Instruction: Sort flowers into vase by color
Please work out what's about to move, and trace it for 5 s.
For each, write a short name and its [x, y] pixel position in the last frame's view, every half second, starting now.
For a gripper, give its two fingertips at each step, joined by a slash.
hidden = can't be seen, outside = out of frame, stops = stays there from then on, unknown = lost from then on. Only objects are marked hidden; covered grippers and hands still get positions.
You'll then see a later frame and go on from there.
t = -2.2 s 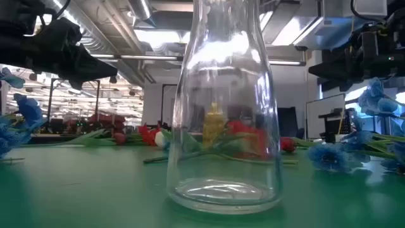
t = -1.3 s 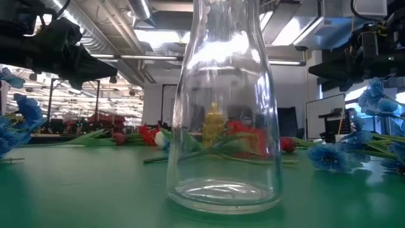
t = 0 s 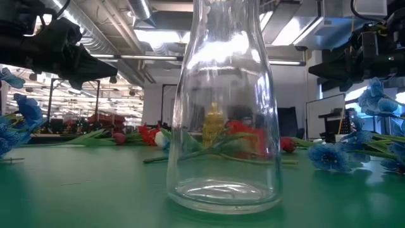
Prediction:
robot's right gripper: [310, 69]/[310, 69] [310, 69]/[310, 69] [310, 69]/[310, 69] [312, 41]/[312, 42] [304, 49]/[304, 49] [286, 56]/[285, 64] [276, 100]/[279, 113] [307, 91]/[308, 97] [342, 128]/[344, 131] [356, 148]/[358, 149] [348, 145]/[350, 146]

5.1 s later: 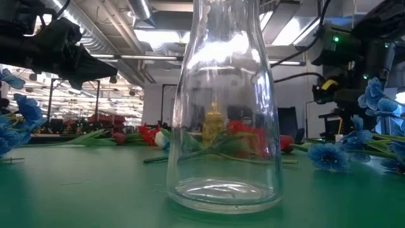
red tulip: [313, 146] [316, 146] [287, 94] [240, 37] [219, 50] [217, 59] [216, 60] [215, 69] [213, 78] [213, 81] [213, 82]
robot's left gripper: [117, 72]/[117, 71] [117, 72]/[117, 71] [117, 72]/[117, 71] [117, 72]/[117, 71] [117, 72]/[117, 71] [117, 72]/[117, 71] [117, 72]/[117, 71] [117, 72]/[117, 71] [117, 72]/[117, 71] [117, 72]/[117, 71] [118, 60]/[118, 59]
robot's right gripper: [348, 147]/[351, 148] [351, 151]/[352, 151] [302, 103]/[302, 104] outside [214, 25]/[214, 25] [214, 32]/[215, 32] [213, 28]/[213, 28] [209, 50]/[210, 51] [212, 37]/[213, 49] [231, 5]/[229, 21] outside/[246, 8]

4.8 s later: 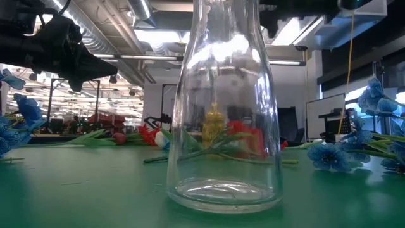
red flower with dark stem: [225, 143] [225, 143] [225, 143] [225, 143] [225, 143] [225, 143] [225, 143] [222, 143] [213, 122] [201, 74] [189, 26]
pale blue tulip: [214, 150] [214, 150] [214, 150] [214, 150] [214, 150] [214, 150] [214, 150] [217, 150] [223, 150] [228, 152] [232, 153]
robot's left gripper: [117, 70]/[117, 69] [119, 56]/[119, 55] [125, 44]/[125, 42] [169, 63]/[169, 61] [206, 96]/[207, 95] [208, 105]/[210, 103] [215, 127]/[225, 121] [213, 149]/[226, 150] [216, 149]/[221, 149] [215, 83]/[215, 83] [205, 9]/[205, 9]
robot's right gripper: outside/[244, 12] outside outside [246, 15]/[244, 32] [250, 29]/[250, 42] [253, 37]/[254, 50] [253, 36]/[254, 49] [254, 40]/[255, 53] [254, 43]/[256, 55] [256, 36]/[257, 49] [265, 25]/[265, 38]

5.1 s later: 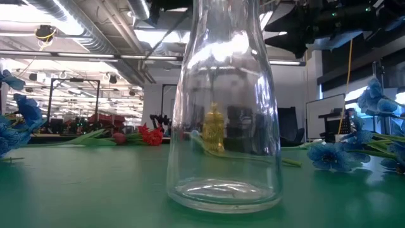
red flower with dark stem: [187, 16] [210, 14] [219, 35] [221, 54] [222, 72] [222, 80] [221, 81] [221, 81] [221, 81] [221, 81] hidden
robot's left gripper: [202, 1]/[202, 1] [204, 12]/[204, 11] [218, 29]/[218, 28] [221, 45]/[221, 45] [219, 66]/[222, 65] [208, 65]/[217, 62] [162, 62]/[169, 59] [140, 85]/[147, 78] [152, 86]/[159, 76] [159, 61]/[166, 49] [151, 34]/[156, 22]
robot's right gripper: [264, 25]/[264, 39] [264, 26]/[264, 39] [262, 30]/[262, 42] [259, 37]/[260, 48] [259, 37]/[260, 48] [259, 38]/[260, 49] [275, 80]/[285, 85] [275, 86]/[284, 93] [256, 84]/[262, 95] [210, 104]/[220, 112] [197, 133]/[210, 134]

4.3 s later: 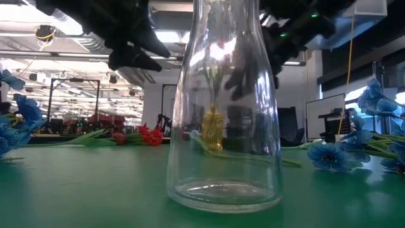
pale blue tulip: [233, 153] [234, 153] [234, 153] [235, 153] [206, 133] hidden hidden hidden hidden hidden [235, 63]
robot's left gripper: [162, 68]/[168, 56] [154, 46]/[161, 35] [150, 35]/[151, 21] [148, 28]/[146, 12] [148, 28]/[146, 13] [146, 25]/[144, 10] [144, 44]/[143, 31] [144, 46]/[143, 34] stops
robot's right gripper: [225, 83]/[232, 93] [197, 121]/[209, 125] [197, 141]/[210, 140] [202, 150]/[213, 149] [193, 125]/[194, 126] [191, 17]/[191, 17] outside outside outside outside outside

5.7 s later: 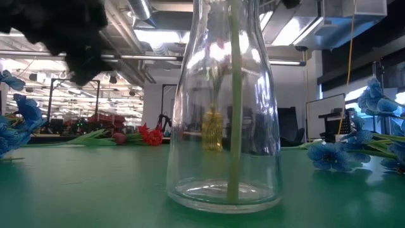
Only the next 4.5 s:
blue blossom sprig: [14, 124] [14, 124] [14, 124] [12, 126] [11, 130] hidden hidden hidden hidden [225, 25]
robot's left gripper: [116, 73]/[111, 56] [9, 45]/outside outside outside outside [88, 41]/[88, 40] outside outside outside outside
robot's right gripper: outside outside outside outside outside/[260, 2] [281, 32]/[282, 45] [290, 51]/[294, 60] [287, 67]/[293, 71] [287, 69]/[293, 73] [289, 70]/[294, 74]

